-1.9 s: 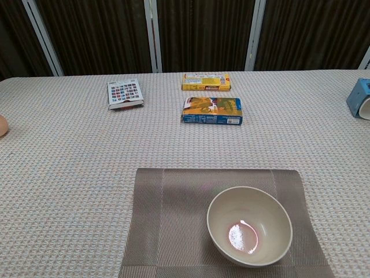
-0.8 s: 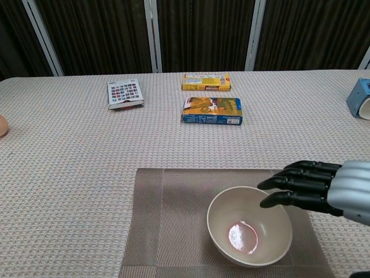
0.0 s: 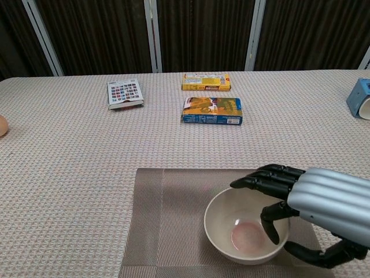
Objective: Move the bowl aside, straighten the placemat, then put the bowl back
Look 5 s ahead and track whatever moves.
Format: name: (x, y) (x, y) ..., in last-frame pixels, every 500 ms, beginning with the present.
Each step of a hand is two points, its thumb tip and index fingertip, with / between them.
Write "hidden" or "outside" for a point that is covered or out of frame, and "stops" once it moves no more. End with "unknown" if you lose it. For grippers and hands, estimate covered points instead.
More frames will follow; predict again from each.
beige bowl: (247, 225) (262, 149) (313, 105) (339, 125) (357, 143) (355, 142) stops
left robot hand: outside outside outside outside outside outside (41, 255)/(103, 205) (75, 277)/(131, 262) (98, 277)/(147, 267) (121, 277)/(157, 275) (127, 277)/(160, 274)
right robot hand: (286, 246)/(276, 242) (298, 163)/(291, 152) (337, 112)/(332, 100) (363, 131)/(359, 120) outside outside outside outside outside outside outside

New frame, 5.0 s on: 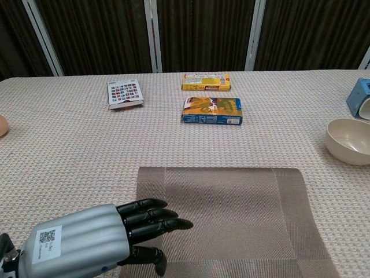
brown woven placemat: (225, 224) (226, 224) (227, 224) (228, 224) (227, 222) (222, 212) (220, 169) (173, 169) (176, 180) stops
left robot hand: (127, 277)/(160, 274) (133, 277)/(162, 277) (138, 277)/(164, 277) (142, 277)/(160, 277) (145, 274)/(153, 277) (161, 165)/(168, 164) (136, 79)/(140, 69) (77, 78)/(81, 69) (27, 90)/(26, 23) outside outside
right robot hand: outside outside outside outside outside outside outside outside outside (353, 210)/(292, 149) (314, 217)/(261, 168)

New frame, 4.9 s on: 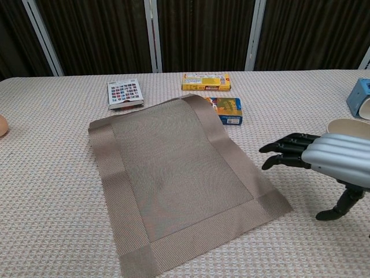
brown woven placemat: (176, 180) (176, 180) (173, 176) (170, 172) (169, 170) (169, 170) (180, 180) (233, 195) (257, 180) (251, 174) (260, 188)
right robot hand: (318, 217)/(264, 168) (298, 217)/(248, 170) (279, 211)/(236, 164) (271, 200)/(236, 165) (269, 194)/(246, 176) (267, 192)/(252, 184) (287, 194)/(280, 193) (355, 180)/(349, 175) (339, 108)/(332, 107) (327, 82)/(292, 75) (362, 60)/(341, 7)

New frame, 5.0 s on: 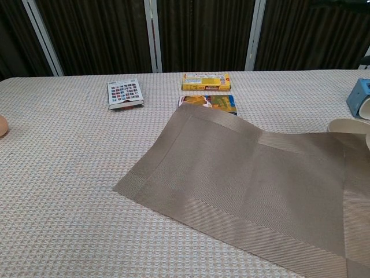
brown woven placemat: (260, 188) (260, 188) (260, 188) (260, 188) (260, 188) (261, 188) (259, 188) (248, 194) (223, 205) (213, 213) (213, 214)
left robot hand: outside outside (94, 178)/(126, 145) (106, 186)/(138, 156) (118, 190)/(148, 165) (127, 184)/(149, 170) (129, 186)/(139, 180) (117, 196)/(126, 191) (89, 236)/(99, 231) (61, 270)/(105, 246) (35, 237)/(111, 169)

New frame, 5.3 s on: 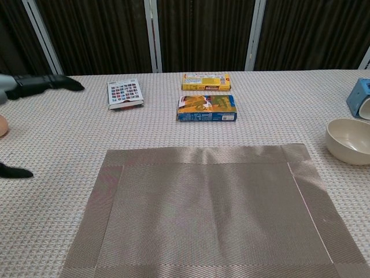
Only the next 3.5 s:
beige bowl: (353, 141) (353, 141) (355, 142) (356, 137) (333, 119) (264, 135) (226, 182) (217, 191)
right robot hand: outside outside outside (368, 161)/(368, 146) (345, 146)/(350, 134) (286, 161)/(287, 151) (254, 203)/(253, 196) (297, 192)/(235, 124)

